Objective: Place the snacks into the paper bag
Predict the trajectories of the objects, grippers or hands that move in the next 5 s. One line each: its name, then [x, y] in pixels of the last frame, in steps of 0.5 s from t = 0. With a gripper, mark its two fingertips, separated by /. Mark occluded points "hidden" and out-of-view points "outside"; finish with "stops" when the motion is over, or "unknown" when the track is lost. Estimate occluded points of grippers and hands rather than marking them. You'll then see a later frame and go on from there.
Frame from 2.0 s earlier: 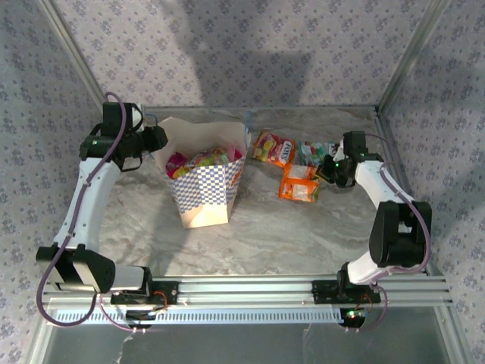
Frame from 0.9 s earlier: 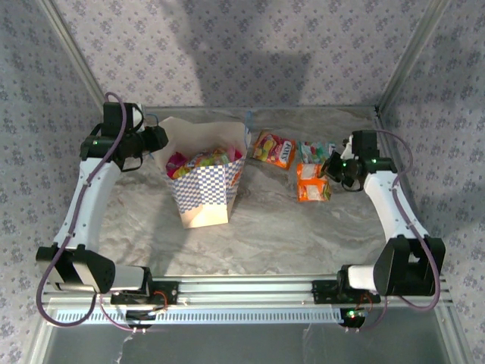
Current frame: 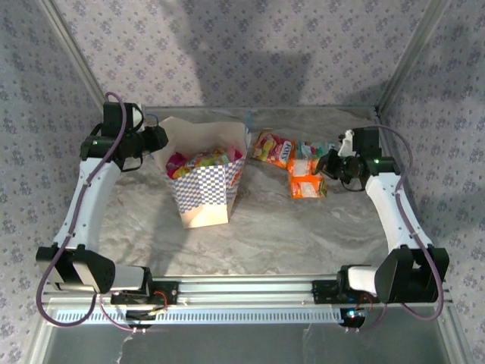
orange and white snack packet: [307, 178] [295, 170] [295, 167] [296, 159] [287, 155] [265, 144] [234, 127] [219, 117] [204, 122] [192, 136] hidden
robot's right gripper: [317, 166]/[317, 166] [307, 161]/[308, 161] [309, 163]/[309, 163] [312, 160]/[312, 160] [306, 154]/[306, 153] [288, 145]/[288, 145] [256, 126]/[256, 125] [237, 110]/[237, 110] [219, 111]/[219, 111] [207, 120]/[207, 120] [198, 131]/[203, 129]

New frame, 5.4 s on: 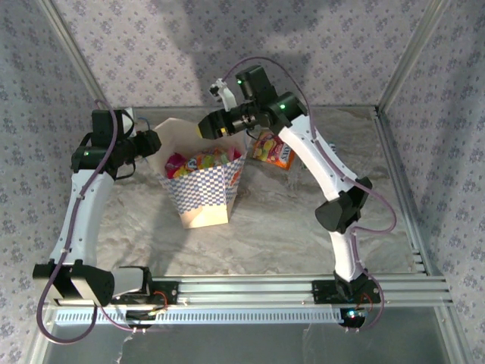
teal candy packet: [318, 156] [318, 156] [318, 156] [318, 156] [318, 156] [318, 156] [318, 156] [318, 156] [318, 159] [317, 164] [316, 169]
robot's right gripper: [198, 133]/[209, 129] [232, 128]/[247, 120] [283, 128]/[304, 125] [309, 139]/[332, 145] [336, 151]/[354, 165] [334, 159]/[349, 172] [329, 159]/[342, 172] [328, 155]/[341, 167] [323, 158]/[333, 165] [326, 164]/[328, 165] [321, 177]/[327, 181]

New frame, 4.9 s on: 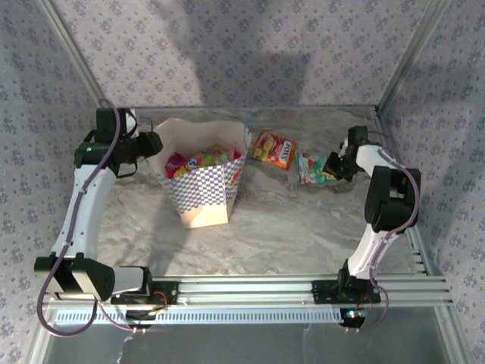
teal candy packet: [316, 168] [313, 172] [311, 172] [309, 170] [307, 164] [305, 154] [300, 135] [286, 114] [263, 107] [239, 113] [215, 119]
robot's left gripper: [148, 148]/[158, 143] [148, 148]/[158, 144] [148, 149]/[158, 145] [148, 149]/[158, 145] [148, 149]/[158, 145] [148, 149]/[158, 145] [148, 149]/[158, 145] [147, 149]/[157, 144] [144, 147]/[154, 143] [137, 145]/[148, 140] [136, 146]/[140, 143]
robot's right gripper: [324, 172]/[327, 174] [313, 179]/[330, 189] [308, 176]/[324, 186] [309, 175]/[316, 179] [312, 170]/[314, 171] [310, 161]/[312, 162] [307, 141]/[310, 142] [292, 123]/[295, 122] [268, 120]/[271, 119] [253, 122]/[256, 121] [227, 127]/[230, 125]

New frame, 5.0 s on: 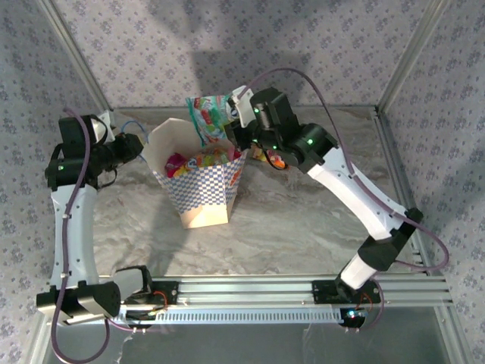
teal candy packet: [215, 119] [199, 130] [189, 146] [186, 160] [186, 165] stops
robot's right gripper: [227, 127]/[230, 126] [210, 131]/[212, 129] [198, 152]/[200, 150] [191, 155]/[198, 150] [208, 152]/[219, 144] [240, 141]/[258, 131] [290, 131]/[313, 130] [305, 137]/[326, 142] [303, 143]/[323, 151] [295, 144]/[313, 152] [285, 142]/[302, 150]

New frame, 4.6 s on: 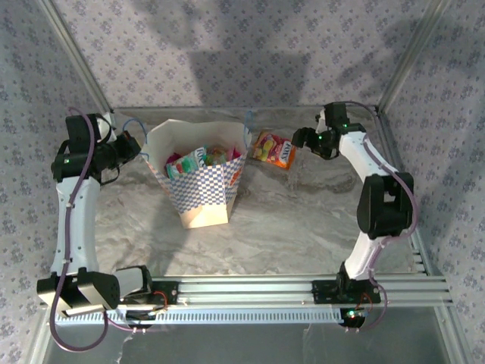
orange Fox's fruit candy packet: [274, 150] [274, 150] [273, 150] [273, 152] [272, 158] [276, 167] [280, 171] stops
robot's right gripper: [294, 143]/[311, 151] [285, 141]/[301, 148] [279, 131]/[295, 138] [273, 138]/[290, 143] [272, 153]/[288, 156] [275, 178]/[293, 180] [280, 168]/[300, 171] [278, 167]/[298, 170] [274, 166]/[294, 170] [276, 168]/[293, 171] [279, 169]/[290, 171]

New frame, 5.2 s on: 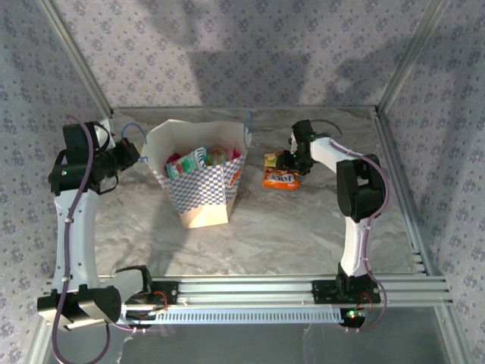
orange Fox's fruit candy packet: [281, 171] [282, 171] [282, 172] [282, 174] [280, 177] [280, 177] [280, 177] [280, 176] [281, 174] [287, 169] [290, 165]
robot's right gripper: [279, 170]/[291, 172] [281, 170]/[291, 172] [282, 170]/[291, 172] [284, 167]/[292, 168] [283, 166]/[295, 167] [285, 176]/[299, 178] [279, 179]/[297, 182] [280, 179]/[293, 181] [282, 178]/[288, 179] [289, 172]/[294, 172] [295, 162]/[299, 162]

